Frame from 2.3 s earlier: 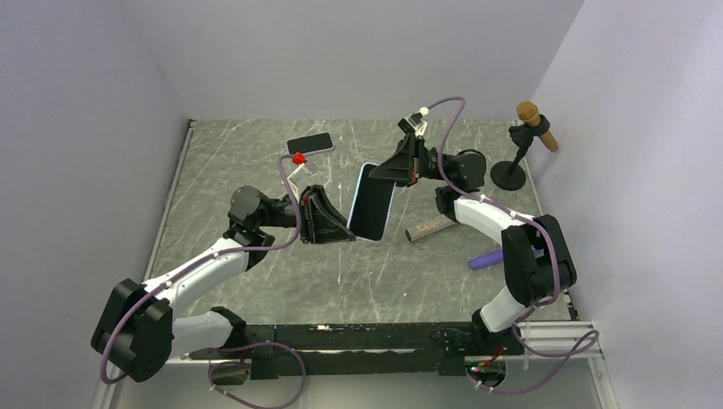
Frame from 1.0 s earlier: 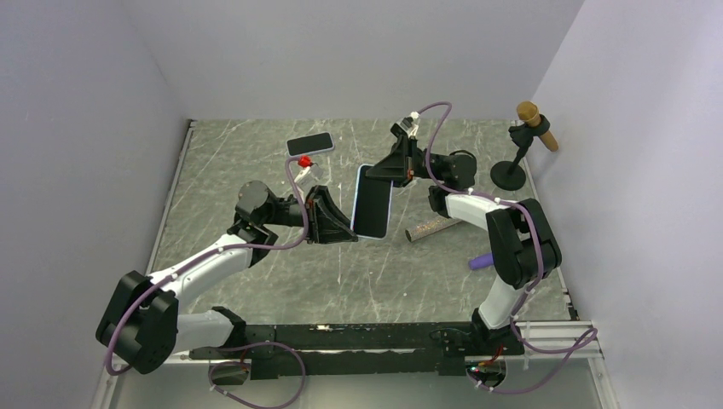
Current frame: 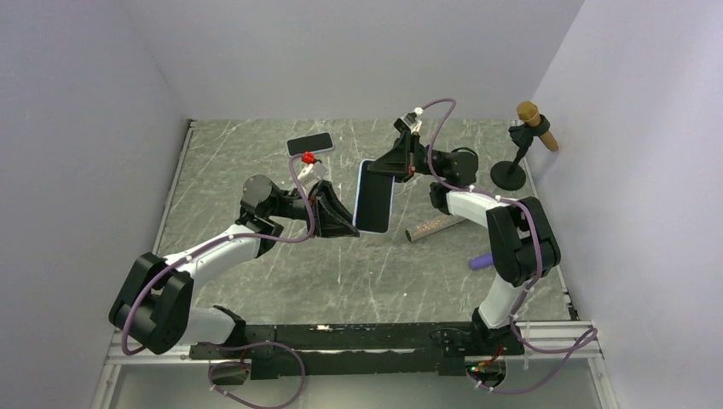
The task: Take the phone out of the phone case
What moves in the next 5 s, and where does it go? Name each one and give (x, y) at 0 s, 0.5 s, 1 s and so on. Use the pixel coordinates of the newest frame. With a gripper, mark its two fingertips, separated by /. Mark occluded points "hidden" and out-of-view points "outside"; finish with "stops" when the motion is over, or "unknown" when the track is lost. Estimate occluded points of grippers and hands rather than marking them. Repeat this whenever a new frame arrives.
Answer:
black phone: (374, 197) (374, 195) (374, 194) (373, 191) (372, 191) (373, 189) (374, 186) (372, 187) (369, 186) (357, 174) (325, 157)
light blue phone case: (374, 197) (374, 195) (374, 194) (373, 191) (372, 191) (373, 189) (374, 186) (372, 187) (369, 186) (357, 174) (325, 157)
robot's left gripper: (361, 226)/(360, 230) (361, 223)/(360, 228) (362, 224)/(361, 229) (360, 221)/(360, 225) (340, 206)/(347, 221) (346, 220)/(348, 220) (356, 219)/(357, 217) (360, 214)/(362, 211) (369, 207)/(370, 206) (356, 189)/(357, 189) (332, 175)/(332, 174)
robot's right gripper: (366, 169)/(365, 170) (366, 166)/(364, 168) (366, 167)/(364, 169) (366, 164)/(364, 166) (365, 161)/(364, 163) (370, 158)/(370, 160) (370, 157)/(370, 159) (369, 158)/(369, 159) (364, 162)/(364, 163) (370, 169)/(368, 176) (358, 189)/(358, 191)

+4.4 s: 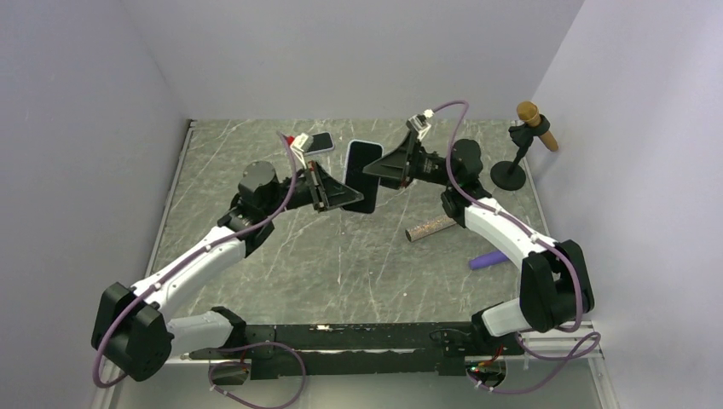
black phone: (361, 176) (326, 157) (320, 156) (321, 172) (323, 188) (324, 198) hidden hidden hidden hidden (207, 201)
light blue phone case: (361, 176) (326, 157) (320, 156) (326, 144) (333, 132) (346, 138) (368, 176) (375, 190) (374, 196) (367, 200) (362, 203)
robot's left gripper: (362, 194)/(362, 194) (332, 175)/(332, 174) (328, 172)/(328, 171) (330, 173)/(330, 172) (330, 194)/(330, 193) (322, 215)/(323, 214) (257, 208)/(257, 206) (220, 212)/(220, 211) (218, 197)/(218, 196) (219, 199)/(218, 194) (219, 210)/(213, 182)
robot's right gripper: (364, 168)/(364, 176) (363, 187)/(363, 190) (345, 189)/(345, 190) (333, 185)/(332, 185) (325, 177)/(325, 177) (356, 161)/(357, 162) (378, 197)/(380, 198) (383, 212)/(385, 212) (378, 219)/(380, 219) (366, 220)/(369, 220) (367, 224)/(369, 225)

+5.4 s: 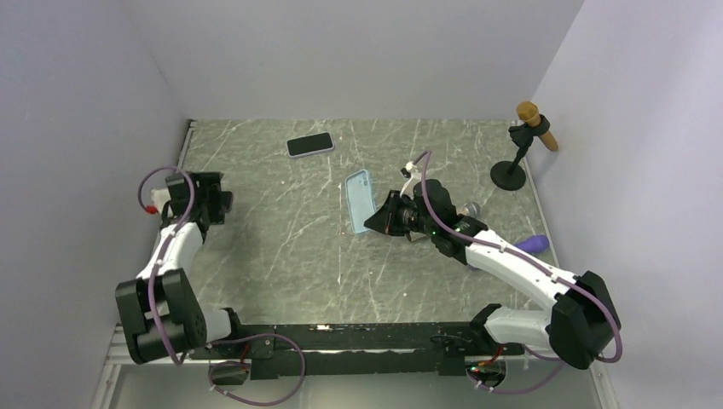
light blue phone case: (360, 201) (374, 186) (377, 169) (381, 177) stops
phone in pale lavender case: (310, 145) (310, 145) (310, 145) (310, 145) (310, 145) (310, 145) (310, 145) (311, 145) (318, 147) (324, 151) (324, 151)
robot's left gripper: (223, 205)/(221, 175) (258, 146)/(288, 139) (257, 142)/(286, 139) (260, 146)/(286, 141) (276, 156)/(298, 150) (276, 168)/(285, 154) (263, 140)/(271, 121) (280, 136)/(288, 116) (301, 144)/(309, 124) (311, 161)/(331, 150) (308, 166)/(335, 165)
robot's right gripper: (367, 223)/(369, 223) (374, 210)/(376, 210) (380, 183)/(382, 184) (377, 184)/(396, 194) (380, 198)/(407, 200) (387, 215)/(412, 217) (398, 205)/(422, 207) (402, 200)/(425, 202) (407, 198)/(429, 199) stops

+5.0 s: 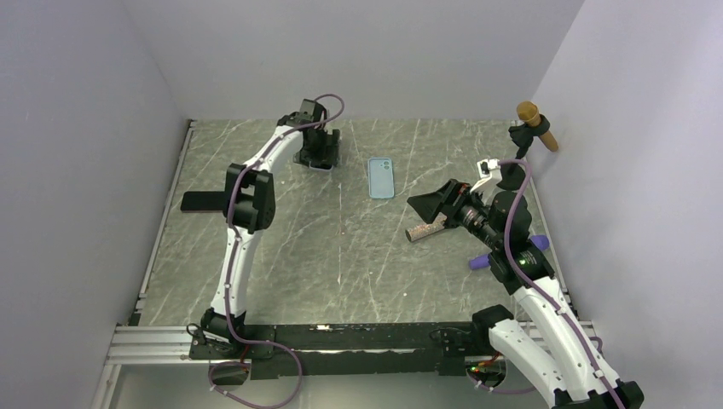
phone in pale lavender case: (324, 151) (325, 152) (325, 153) (313, 175) (313, 175) (311, 177) (309, 171) (345, 195) (358, 207) (367, 199) (372, 176)
robot's left gripper: (308, 165)/(335, 166) (308, 163)/(334, 169) (314, 164)/(329, 169) (294, 180)/(321, 188) (300, 172)/(325, 179) (304, 173)/(321, 179) (298, 157)/(318, 169) (343, 186)/(353, 211) (355, 195)/(362, 222) (345, 175)/(363, 209) (299, 138)/(326, 145)
robot's right gripper: (410, 198)/(431, 199) (410, 197)/(431, 199) (409, 196)/(430, 199) (407, 194)/(428, 196) (409, 195)/(430, 196) (404, 197)/(425, 200) (400, 189)/(425, 195) (383, 176)/(403, 178) (363, 203)/(372, 204) (367, 203)/(368, 203) (373, 177)/(374, 178)

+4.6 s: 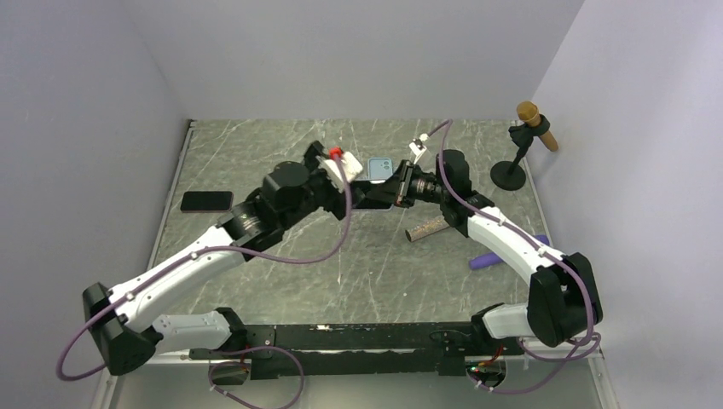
phone in pale lavender case: (369, 194) (373, 169) (369, 155) (360, 154) (367, 166) (385, 186) (390, 176) (386, 159) (383, 167) (385, 174) (388, 180)
robot's left gripper: (332, 158)/(358, 188) (309, 145)/(329, 147) (341, 152)/(343, 150) (347, 157)/(347, 157) (354, 167)/(354, 167) (373, 188)/(373, 188) (375, 185)/(377, 190) (381, 187)/(381, 191) (378, 197)/(378, 198) (378, 203)/(378, 203) (378, 206)/(378, 207)
robot's right gripper: (368, 194)/(369, 195) (377, 170)/(378, 171) (374, 156)/(374, 157) (360, 158)/(360, 158) (370, 173)/(380, 173) (375, 194)/(376, 194) (384, 169)/(385, 170) (374, 156)/(375, 156) (376, 151)/(384, 151) (375, 165)/(379, 161) (380, 168)/(380, 167)

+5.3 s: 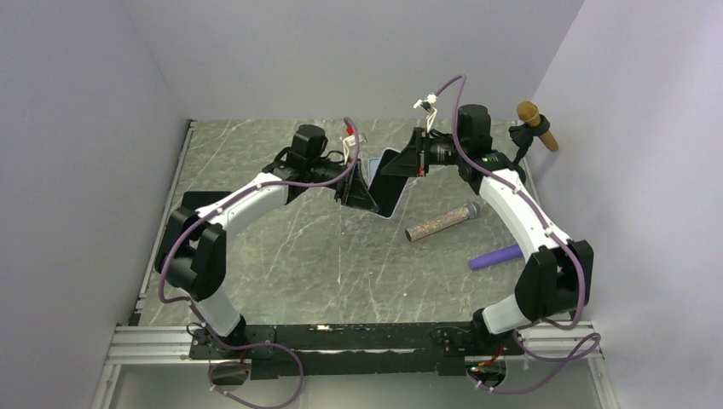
phone in pale lavender case: (389, 183) (392, 174) (381, 184) (377, 190) (374, 195) (374, 199) (373, 191) (369, 187) (368, 187) (375, 175) (370, 170)
robot's left gripper: (378, 206)/(378, 208) (359, 170)/(365, 175) (339, 204)/(348, 208) (343, 204)/(350, 211) (351, 206)/(352, 207) (354, 218)/(353, 219) (354, 216)/(354, 217) (350, 211)/(349, 212) (351, 217)/(350, 218) (337, 196)/(343, 214) (335, 184)/(345, 202)
robot's right gripper: (381, 171)/(382, 170) (392, 159)/(393, 159) (382, 168)/(383, 168) (375, 175)/(376, 174) (373, 180)/(373, 179) (371, 185)/(370, 184) (366, 176)/(364, 176) (358, 171)/(357, 171) (349, 173)/(347, 173) (359, 155)/(357, 157) (357, 147)/(356, 148)

